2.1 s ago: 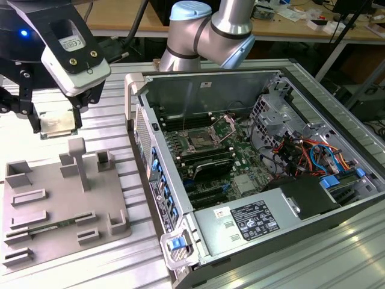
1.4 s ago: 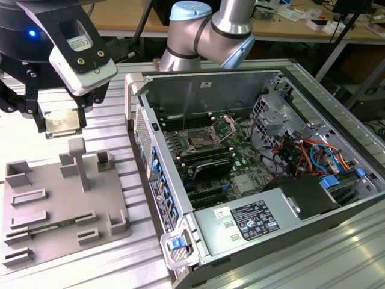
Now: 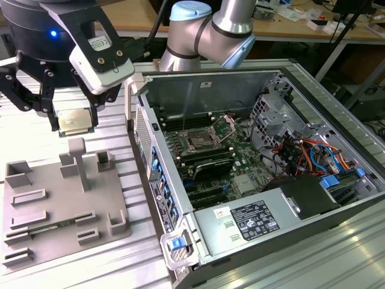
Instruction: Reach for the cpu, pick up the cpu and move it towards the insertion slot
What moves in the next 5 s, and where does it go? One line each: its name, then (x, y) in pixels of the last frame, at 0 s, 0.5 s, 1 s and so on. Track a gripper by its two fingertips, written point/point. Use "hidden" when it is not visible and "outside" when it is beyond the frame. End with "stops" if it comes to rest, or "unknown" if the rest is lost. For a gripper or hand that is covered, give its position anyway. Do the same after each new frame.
square silver CPU: (75, 122) (80, 122) (85, 121) (91, 120) (107, 119) (111, 119) (115, 118) (119, 118) (123, 117) (127, 117) (131, 116)
gripper: (93, 124)/(60, 128) (97, 123)/(64, 128) (102, 123)/(70, 127) (107, 122)/(75, 127) (121, 121)/(90, 125) (126, 120)/(95, 124) (130, 120)/(100, 124) (133, 119)/(104, 123) (136, 119)/(107, 123) (140, 118)/(112, 122) (144, 118)/(116, 122)

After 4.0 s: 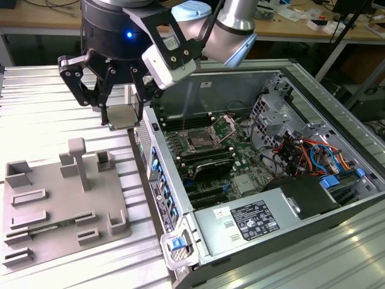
square silver CPU: (123, 117) (127, 117) (131, 116) (135, 116) (138, 116) (142, 115) (145, 115) (147, 114) (150, 114) (153, 114) (156, 113)
gripper: (136, 119)/(107, 123) (140, 118)/(112, 122) (144, 118)/(116, 122) (149, 117)/(121, 121) (151, 117)/(124, 121) (154, 117)/(126, 121) (156, 117)/(129, 120) (159, 116)/(132, 120) (162, 116)/(135, 120) (164, 116)/(138, 119) (167, 115)/(141, 119)

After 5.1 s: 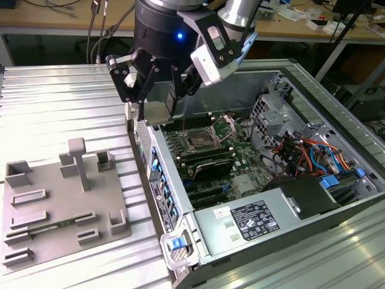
square silver CPU: (157, 113) (159, 112) (162, 112) (164, 111) (166, 110) (169, 109) (172, 108) (175, 107) (178, 107) (180, 107) (183, 106)
gripper: (167, 115)/(141, 119) (170, 115)/(144, 119) (174, 114)/(149, 118) (175, 113)/(150, 117) (177, 112)/(152, 116) (178, 111)/(154, 115) (182, 110)/(157, 113) (185, 109)/(160, 113) (187, 109)/(163, 112) (190, 109)/(166, 112) (192, 108)/(169, 111)

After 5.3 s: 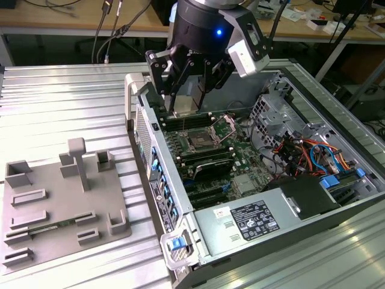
square silver CPU: (185, 106) (188, 105) (191, 105) (195, 105) (198, 104) (200, 104) (201, 103) (202, 103) (203, 103) stops
gripper: (194, 108)/(170, 111) (196, 108)/(173, 111) (199, 107)/(176, 110) (203, 107)/(181, 110) (206, 107)/(183, 109) (208, 106)/(186, 109) (210, 105)/(188, 108) stops

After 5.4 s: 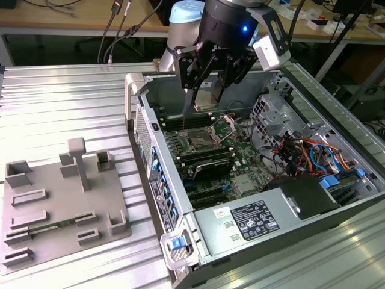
square silver CPU: (205, 101) (205, 100) (205, 100) (205, 98) (203, 95) (204, 92) (206, 89) (208, 85) (210, 83) (210, 80) (210, 77)
gripper: (212, 102)/(191, 105) (213, 102)/(191, 104) (213, 103)/(191, 104) (213, 101)/(191, 102) (211, 98)/(189, 99) (210, 95)/(188, 96) (210, 91)/(189, 92) (213, 88)/(192, 89) (217, 86)/(197, 87) (217, 83)/(197, 83) (217, 79)/(198, 79)

